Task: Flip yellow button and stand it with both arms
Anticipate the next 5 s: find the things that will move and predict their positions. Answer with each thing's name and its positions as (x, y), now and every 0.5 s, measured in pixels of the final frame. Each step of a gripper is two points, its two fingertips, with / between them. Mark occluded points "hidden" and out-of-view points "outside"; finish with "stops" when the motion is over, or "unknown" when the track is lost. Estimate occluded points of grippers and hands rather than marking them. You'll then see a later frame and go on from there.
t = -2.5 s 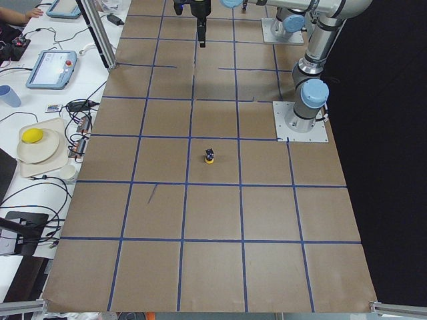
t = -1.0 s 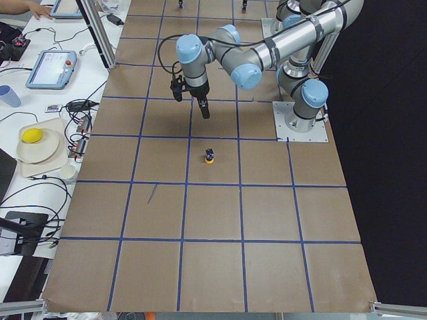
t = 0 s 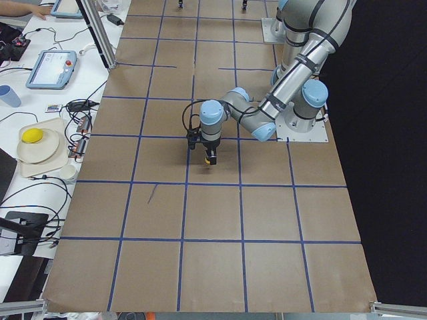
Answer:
yellow push button with black body: (209, 156) (209, 156) (209, 156) (209, 154) (208, 136) hidden hidden hidden hidden hidden hidden
robot's left gripper: (213, 163)/(211, 147) (211, 164)/(208, 148) (211, 163)/(208, 149) (210, 160)/(208, 152) (209, 141)/(207, 133) (201, 102)/(200, 94) (199, 52)/(200, 43) (203, 14)/(204, 5) outside outside outside

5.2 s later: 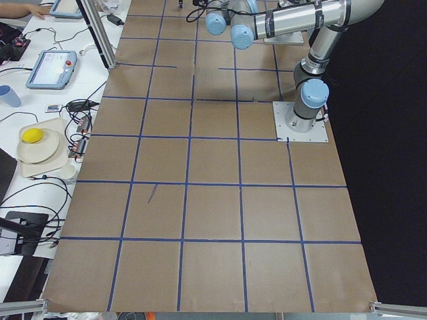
robot's left gripper: outside outside outside outside outside outside outside outside outside (204, 24)/(206, 3) (191, 52)/(194, 35)

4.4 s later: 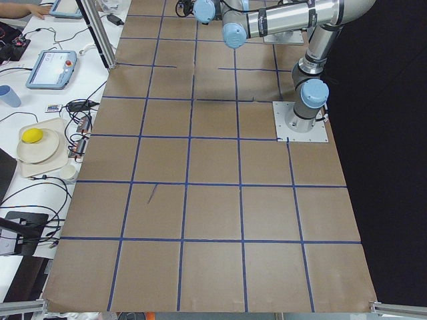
robot's left gripper: (207, 16)/outside (193, 48)/(195, 30) (196, 59)/(199, 46) (202, 58)/(202, 45) (200, 56)/(200, 42) stops
robot's right gripper: outside outside outside outside outside outside outside outside outside (216, 1)/outside outside

